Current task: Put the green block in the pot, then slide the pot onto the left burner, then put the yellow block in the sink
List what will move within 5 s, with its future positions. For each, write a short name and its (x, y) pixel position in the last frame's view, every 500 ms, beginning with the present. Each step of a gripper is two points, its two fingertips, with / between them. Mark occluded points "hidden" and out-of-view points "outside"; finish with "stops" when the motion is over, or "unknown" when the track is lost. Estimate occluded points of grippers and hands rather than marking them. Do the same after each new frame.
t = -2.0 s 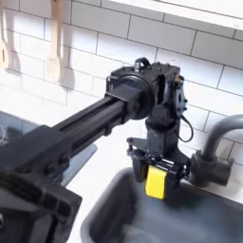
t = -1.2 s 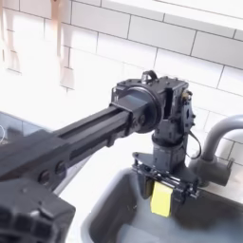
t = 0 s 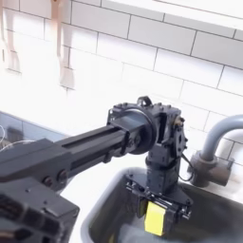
yellow pentagonal block: (156, 218) (157, 230) (154, 234) (154, 235) (156, 233) stops
gripper: (147, 214)/(167, 224) (146, 226)/(166, 237) (142, 231)/outside (136, 233)/outside (143, 212)/(171, 227) (146, 192)/(176, 208) (106, 183)/(137, 196) (64, 185)/(96, 195) (40, 184)/(72, 192) (38, 185)/(71, 191) (7, 179)/(41, 181)

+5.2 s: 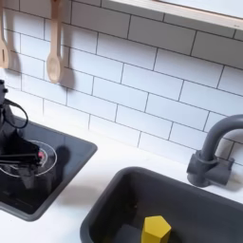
gripper: outside/(30, 177) outside/(4, 173) outside outside outside outside outside outside outside outside outside

